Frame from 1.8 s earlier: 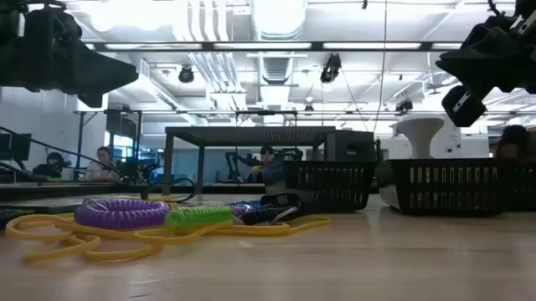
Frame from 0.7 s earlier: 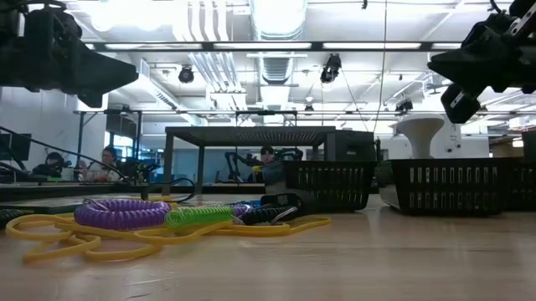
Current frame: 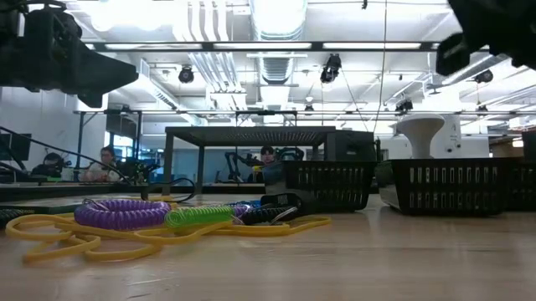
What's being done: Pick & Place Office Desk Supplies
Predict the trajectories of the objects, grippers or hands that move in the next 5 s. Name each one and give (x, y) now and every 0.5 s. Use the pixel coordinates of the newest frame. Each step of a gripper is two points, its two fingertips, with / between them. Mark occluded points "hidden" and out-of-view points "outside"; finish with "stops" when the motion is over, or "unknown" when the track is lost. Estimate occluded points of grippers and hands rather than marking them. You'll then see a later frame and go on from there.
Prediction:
black slotted basket: (320, 186) (320, 186) (320, 186) (302, 136) (283, 86) (276, 61) (292, 104) (295, 112) stops
robot's right gripper: outside (386, 55)/(382, 59) (337, 126)/(317, 137) (301, 176)/(294, 176) (284, 113)/(284, 114) (265, 34)/(265, 34) (279, 98)/(279, 98) (284, 102)/(284, 102) (281, 87)/(282, 88) (347, 66)/(344, 72) (471, 127)/(446, 132)

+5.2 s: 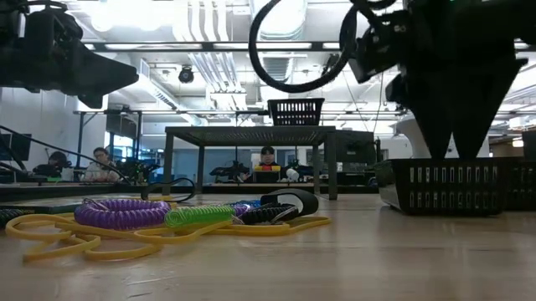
black slotted basket: (296, 112) (296, 112) (296, 112) (296, 112) (296, 112) (296, 112) (298, 112) (298, 112) (303, 112) (308, 111) (311, 111)
black slotted basket: (442, 186) (441, 186) (311, 87) (220, 39) (226, 94) (237, 100) (240, 112) (240, 112) (244, 111) (249, 111) (252, 112)
robot's right gripper: (469, 158)/(442, 158) (471, 185)/(461, 183) (335, 61)/(335, 61) (222, 24)/(222, 25) (230, 87)/(230, 87) (238, 97)/(239, 96) (241, 100)/(243, 99) (246, 105)/(247, 104) (246, 104)/(246, 104) (249, 100)/(250, 100) (253, 100)/(253, 100)

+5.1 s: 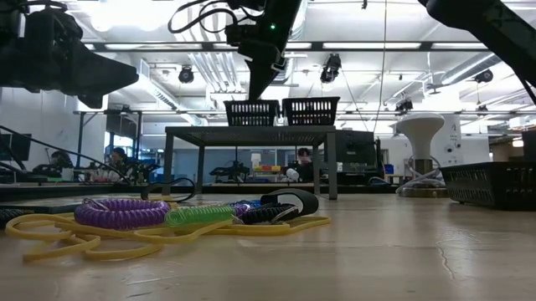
black slotted basket: (509, 186) (509, 186) (509, 186) (509, 186) (509, 186) (509, 186) (509, 186) (509, 186) (509, 186) (478, 171) (442, 166)
robot's right gripper: (253, 100)/(254, 100) (277, 63)/(280, 65) (344, 81)/(345, 80) (340, 108)/(341, 108) (337, 109)/(338, 109) (333, 110)/(334, 110) (363, 87)/(364, 87) outside outside outside (423, 160)/(423, 160)

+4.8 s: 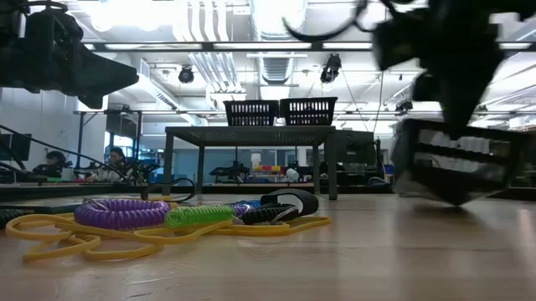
black slotted basket: (459, 161) (422, 172) (385, 182) (370, 186) (369, 186) (321, 155) (280, 151) (273, 152) (272, 146) (272, 148) (265, 138)
black spiral wrist coil: (266, 215) (266, 215) (266, 215) (266, 215) (266, 215) (252, 210) (255, 210) (268, 213) stops
black rolled strap: (290, 203) (290, 203) (290, 203) (289, 203) (288, 203) (250, 192) (218, 189) (218, 192) (221, 191) stops
green spiral wrist coil: (199, 217) (199, 217) (199, 217) (199, 217) (199, 217) (187, 218) (179, 218) stops
purple spiral wrist coil: (233, 212) (233, 212) (233, 212) (233, 212) (233, 212) (225, 214) stops
robot's left gripper: (139, 80)/(136, 74) (139, 80)/(136, 74) (139, 80)/(136, 75) (140, 82)/(137, 76) (139, 70)/(136, 59) (156, 57)/(152, 48) (216, 45)/(212, 40) (252, 95)/(249, 97) (255, 112)/(254, 113) (258, 129)/(257, 130) (256, 132)/(256, 133)
robot's right gripper: (458, 137)/(458, 138) (397, 165)/(394, 165) (394, 107)/(370, 104) (447, 118)/(413, 124) (433, 174)/(404, 170) (357, 153)/(356, 152) (276, 120)/(276, 120) (286, 139)/(286, 139) (286, 126)/(286, 126) (285, 126)/(285, 126) (270, 109)/(270, 108)

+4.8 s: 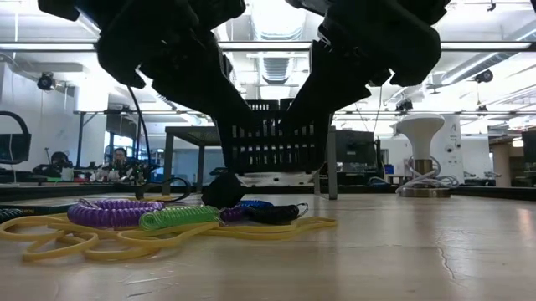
black slotted basket: (272, 149) (254, 121) (224, 92) (166, 72) (190, 102) (200, 111) stops
robot's left gripper: (257, 130)/(257, 130) (254, 133)/(253, 133) (180, 56)/(179, 56) (159, 51)/(158, 51) (177, 97)/(177, 97) (191, 98)/(190, 100) (195, 94)/(193, 97) (187, 79)/(188, 79) (165, 46)/(159, 37) (154, 29)/(139, 5) (198, 116)/(192, 104)
robot's right gripper: (283, 125)/(283, 124) (279, 67)/(281, 67) (394, 0)/outside (398, 23)/(398, 21) (393, 23)/(394, 20) (393, 23)/(394, 21) (392, 23)/(393, 21) (387, 62)/(388, 59) (310, 86)/(309, 90) (283, 84)/(284, 102) (283, 163)/(293, 172)

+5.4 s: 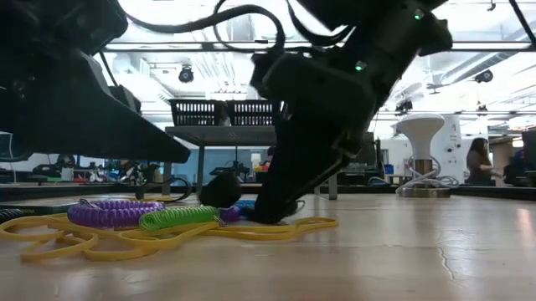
black slotted basket: (312, 111) (312, 111) (312, 111) (312, 111) (312, 111) (312, 111) (304, 111) stops
black spiral wrist coil: (271, 213) (291, 169) (294, 72) (302, 94) hidden hidden hidden hidden hidden hidden hidden
yellow rubber band: (270, 229) (272, 228) (272, 228) (272, 228) (272, 228) (272, 228) (272, 228) (272, 228) (272, 228) (278, 226) (293, 222)
robot's left gripper: (186, 156)/(180, 155) (184, 162)/(179, 162) (185, 161)/(180, 160) (186, 163)/(182, 163) (187, 166)/(182, 166) (188, 166)/(184, 166) (189, 167)/(185, 168) (189, 166)/(185, 166) (189, 166)/(186, 165) (191, 167)/(189, 167) (190, 169)/(188, 170)
robot's right gripper: (266, 217)/(275, 215) (287, 161)/(288, 161) (287, 43)/(288, 43) (297, 106)/(298, 106) (287, 107)/(292, 110) (291, 103)/(298, 107) (278, 105)/(282, 107) (284, 72)/(286, 73) (277, 47)/(272, 62) (276, 229)/(257, 218) (316, 238)/(315, 237)

